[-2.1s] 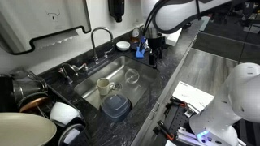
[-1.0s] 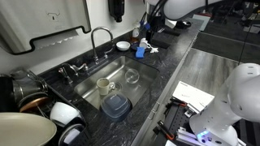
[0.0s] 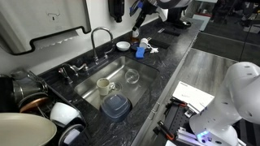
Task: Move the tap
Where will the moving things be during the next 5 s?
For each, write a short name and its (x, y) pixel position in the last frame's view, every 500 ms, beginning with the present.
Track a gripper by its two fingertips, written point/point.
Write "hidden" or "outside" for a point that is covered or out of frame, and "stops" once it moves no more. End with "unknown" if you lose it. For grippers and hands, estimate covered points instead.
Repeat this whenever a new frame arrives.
gripper: (137, 21)/(134, 29) (130, 19)/(128, 27) (127, 19)/(128, 28) (119, 18)/(121, 27) (115, 27)/(116, 34) (111, 29)/(113, 36) (108, 31)/(111, 36) (108, 31)/(112, 36) (105, 32)/(109, 36) (100, 33)/(103, 38) (99, 33)/(102, 38)

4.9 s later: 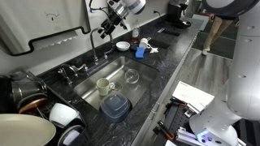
gripper: (99, 33)/(102, 38) (100, 32)/(102, 38) (102, 34)/(102, 37) (106, 35)/(104, 39) (106, 36)/(104, 40) (106, 36)/(103, 40) (106, 36)/(103, 40) (106, 36)/(103, 40) (106, 36)/(103, 40) (107, 36)/(105, 40) (110, 38)/(108, 41)

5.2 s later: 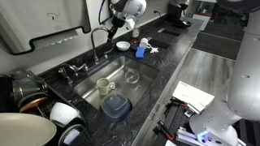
chrome gooseneck tap: (100, 41) (100, 41) (99, 42) (98, 43) (97, 43) (97, 44) (96, 44) (96, 44) (96, 44) (95, 45) (94, 45)
gripper: (111, 39)/(109, 42) (111, 39)/(110, 41) (106, 43)/(105, 45) (105, 45)/(102, 47) (106, 45)/(99, 51) (104, 46)/(97, 52) (102, 46)/(98, 52) (109, 46)/(104, 52) (110, 44)/(104, 51) (101, 44)/(96, 51) (99, 44)/(95, 50)

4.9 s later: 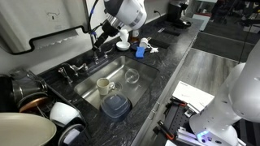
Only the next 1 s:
gripper: (99, 44)/(94, 50) (104, 44)/(98, 50) (111, 48)/(105, 54)

